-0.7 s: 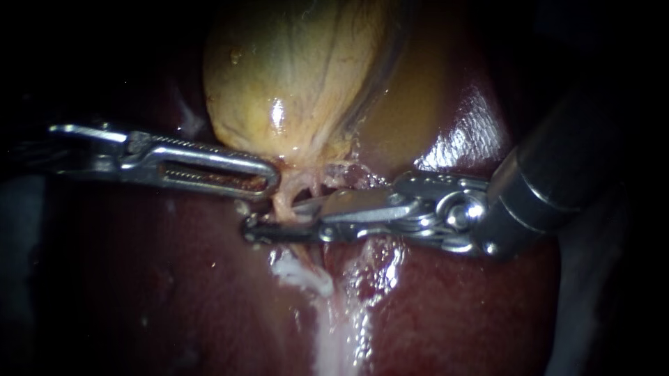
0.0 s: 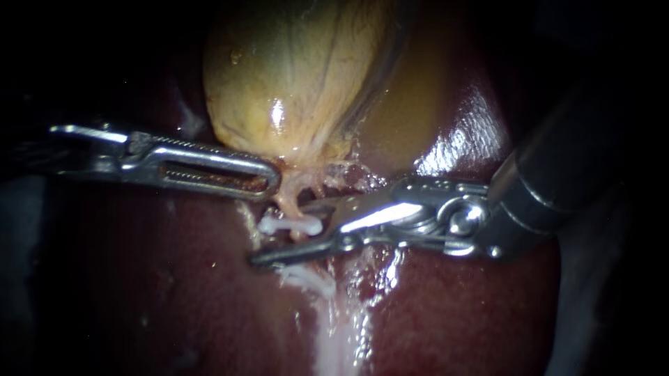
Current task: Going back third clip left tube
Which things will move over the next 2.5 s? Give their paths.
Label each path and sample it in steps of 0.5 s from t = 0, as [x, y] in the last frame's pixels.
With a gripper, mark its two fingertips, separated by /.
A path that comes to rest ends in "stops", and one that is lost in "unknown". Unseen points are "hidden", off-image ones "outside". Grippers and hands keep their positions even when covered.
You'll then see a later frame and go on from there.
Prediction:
white surgical clip: [290, 225] [295, 225] [294, 227] [290, 227] [292, 228] [308, 227]
left gripper: [280, 175]/[276, 187] [280, 176]/[276, 187] [279, 176]/[275, 187] [279, 176]/[275, 187] [283, 178]/[279, 190] [309, 176]/[304, 188]
right gripper: [250, 260]/[292, 207] [270, 257]/[303, 206] [312, 258]/[324, 204] [360, 258]/[363, 198] [403, 252]/[398, 185] [410, 255]/[404, 188]

